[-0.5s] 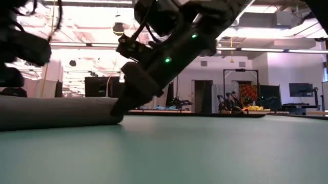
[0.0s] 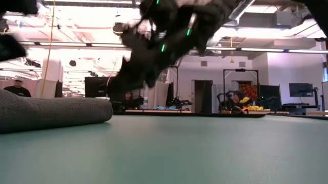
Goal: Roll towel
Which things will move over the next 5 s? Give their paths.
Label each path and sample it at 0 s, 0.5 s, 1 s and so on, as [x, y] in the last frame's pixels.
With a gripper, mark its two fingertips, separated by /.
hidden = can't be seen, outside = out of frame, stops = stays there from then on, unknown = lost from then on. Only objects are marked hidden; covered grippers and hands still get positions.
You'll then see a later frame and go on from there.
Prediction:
rolled grey towel: [50, 112] [44, 112] [37, 112] [33, 112] [33, 112] [32, 112] [32, 112] [32, 112] [31, 112] [30, 113] [26, 112]
left gripper: outside outside outside [43, 95]/[45, 94] [9, 103]/[11, 102] [33, 108]/[38, 106] [34, 107]/[39, 106] [20, 103]/[22, 101] [6, 99]/[6, 97] [4, 106]/[9, 105] outside
right gripper: [108, 96]/[111, 98] [144, 95]/[147, 97] [179, 94]/[183, 96] [203, 78]/[206, 80] [196, 59]/[199, 63] [173, 71]/[176, 76] [162, 74]/[166, 79] [160, 71]/[164, 76] [158, 67]/[162, 73] [156, 66]/[160, 72] [163, 57]/[167, 62]

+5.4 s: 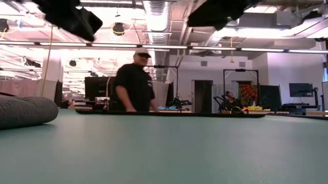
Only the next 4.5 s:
left gripper: [93, 41]/[101, 23] [73, 47]/[89, 29] [60, 64]/[80, 43] [63, 67]/[79, 47] [65, 70]/[79, 49] [65, 70]/[79, 49] [65, 70]/[79, 49] [64, 69]/[78, 49] stops
right gripper: [188, 21]/[189, 26] [215, 31]/[217, 35] [226, 54]/[228, 58] [238, 67]/[240, 71] [246, 76]/[247, 80] [247, 79]/[249, 83] [248, 82]/[250, 86] stops

